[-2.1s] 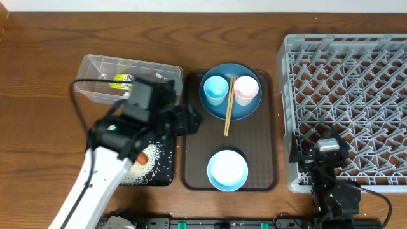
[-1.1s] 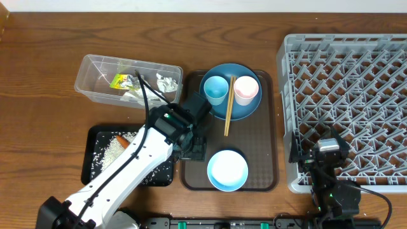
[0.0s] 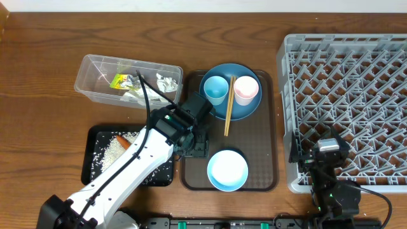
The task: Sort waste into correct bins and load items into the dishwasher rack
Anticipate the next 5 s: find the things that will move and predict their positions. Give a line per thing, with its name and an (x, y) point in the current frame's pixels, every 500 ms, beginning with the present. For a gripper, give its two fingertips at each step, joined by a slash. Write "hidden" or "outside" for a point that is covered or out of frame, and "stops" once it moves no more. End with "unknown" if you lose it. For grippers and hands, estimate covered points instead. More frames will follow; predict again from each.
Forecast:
robot's left gripper: (180, 148)/(202, 150) (184, 143)/(206, 145) (187, 145)/(210, 145) (196, 150)/(217, 152) (192, 146)/(213, 149) (188, 162)/(204, 163) (192, 166)/(203, 166) (199, 163)/(211, 164) (200, 163)/(211, 164) (197, 162)/(209, 162) (198, 160)/(210, 160)
robot's right gripper: (293, 133)/(329, 127) (293, 133)/(329, 127) (293, 133)/(329, 127) (286, 134)/(321, 124) (297, 158)/(336, 144) (275, 163)/(303, 151) (273, 166)/(294, 160) (267, 156)/(285, 152) (242, 156)/(262, 149) (236, 159)/(257, 152) (242, 164)/(257, 159)

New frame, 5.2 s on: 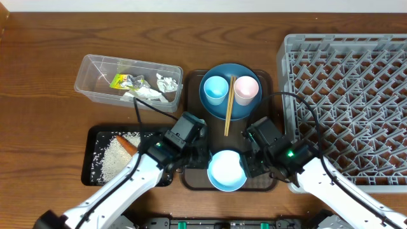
light blue bowl: (228, 170) (228, 170) (227, 170) (225, 170) (225, 170) (227, 170) (231, 167) (238, 159) (258, 140) (293, 104) (338, 47)
robot's left gripper: (199, 157)/(211, 157) (186, 138)/(203, 138) (178, 136)/(204, 138) stops
robot's right gripper: (240, 163)/(256, 158) (239, 163)/(251, 159) (240, 166)/(244, 164) (236, 168)/(245, 165) (228, 170)/(254, 161) (242, 164)/(248, 162) (245, 162)/(245, 162) (256, 150)/(256, 150) (275, 137)/(275, 137) (322, 94)/(322, 94) (373, 43)/(373, 43)

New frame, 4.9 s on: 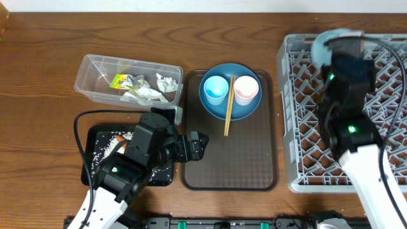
light blue bowl: (335, 50) (352, 34) (347, 39) (336, 36) (329, 41) (315, 55) (308, 55) stops
robot's right gripper: (364, 50)/(364, 50) (371, 38)/(371, 38) (360, 37)/(360, 37) (345, 31)/(345, 31) (328, 41)/(332, 37) (318, 60)/(326, 48) (315, 61)/(328, 44) (304, 65)/(320, 59) (316, 37)/(316, 37) (315, 37)/(315, 37) (320, 17)/(320, 17)

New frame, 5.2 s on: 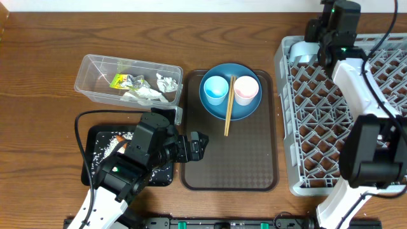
light blue bowl: (306, 53) (310, 60) (307, 65) stops
robot's right gripper: (318, 19)/(318, 19) (309, 41)/(309, 41) (315, 46)/(315, 46) (308, 72)/(312, 72) (260, 86)/(274, 84) (235, 100)/(248, 99) (236, 114)/(243, 115) (232, 114)/(237, 115) (226, 116)/(232, 117) (226, 120)/(231, 120) (228, 123)/(234, 125)

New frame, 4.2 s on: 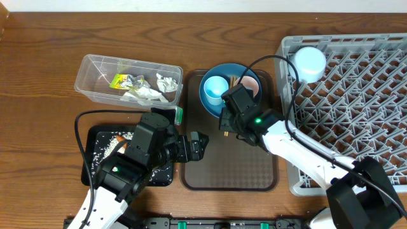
robot's right gripper: (225, 118)/(231, 118) (226, 120)/(232, 121) (228, 123)/(234, 125) (227, 118)/(235, 120) (234, 124)/(241, 126) (232, 126)/(239, 127) (231, 125)/(237, 126) (230, 124)/(236, 125) (230, 124)/(235, 125) stops

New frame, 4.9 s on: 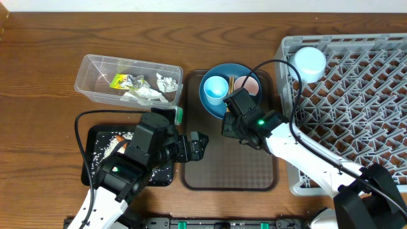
wooden chopstick: (230, 106) (230, 106) (230, 106) (231, 106) (231, 106) (232, 105) (237, 106) (246, 111) (262, 119) (278, 124) (282, 123)
robot's right gripper: (228, 125)/(233, 126) (229, 127)/(234, 128) (228, 127)/(232, 128) (229, 128)/(233, 129) (229, 129)/(233, 130) (231, 130)/(231, 130) (239, 133)/(239, 133) (243, 144)/(243, 144) (276, 151)/(276, 151) (288, 156)/(288, 156) (293, 157)/(293, 157)

